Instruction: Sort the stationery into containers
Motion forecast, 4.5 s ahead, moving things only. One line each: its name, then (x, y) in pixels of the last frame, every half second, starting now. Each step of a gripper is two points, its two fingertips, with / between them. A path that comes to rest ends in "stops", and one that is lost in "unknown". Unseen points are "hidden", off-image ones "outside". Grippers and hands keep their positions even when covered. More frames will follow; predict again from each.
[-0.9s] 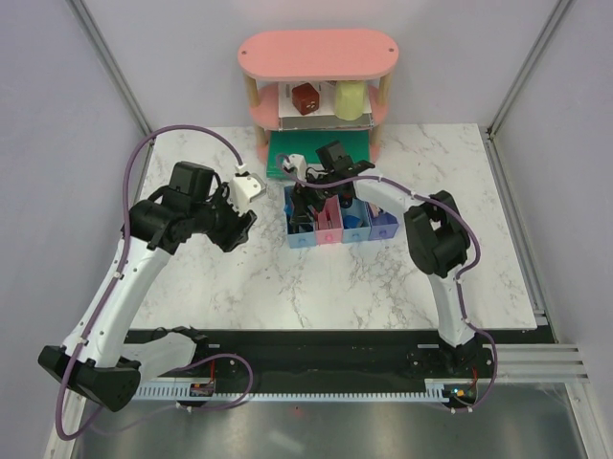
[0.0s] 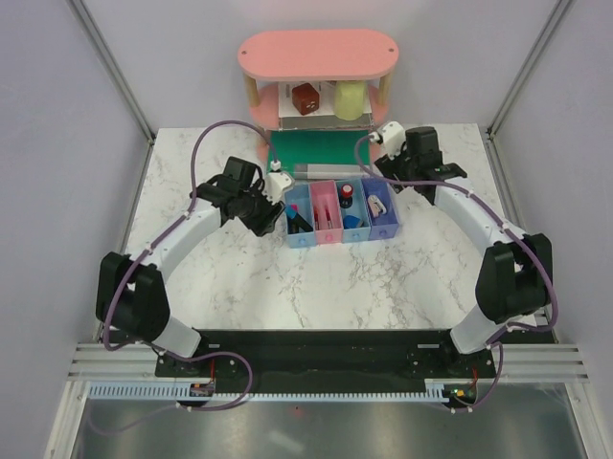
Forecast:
four-compartment pastel organizer: (341, 213) (341, 213) (342, 213) (344, 212) (342, 214) (335, 218) (328, 221) (325, 223) stops
black highlighter with blue cap: (300, 221) (300, 221) (301, 220) (303, 217) (302, 218) (298, 222) (292, 224) stops
robot's left gripper: (262, 217)/(273, 229) (269, 208)/(280, 219) (276, 203)/(287, 214) (277, 197)/(288, 207) (275, 203)/(286, 213) (266, 212)/(277, 222) (259, 211)/(271, 222) (255, 208)/(268, 219) (206, 182)/(235, 201) (191, 207)/(223, 227)
robot's right gripper: (393, 178)/(412, 162) (407, 187)/(426, 173) (405, 195)/(423, 182) (405, 200)/(423, 188) (401, 206)/(419, 194) (392, 212)/(410, 199) (387, 220)/(404, 206) (386, 224)/(406, 207) (408, 200)/(436, 180) (417, 209)/(448, 187)

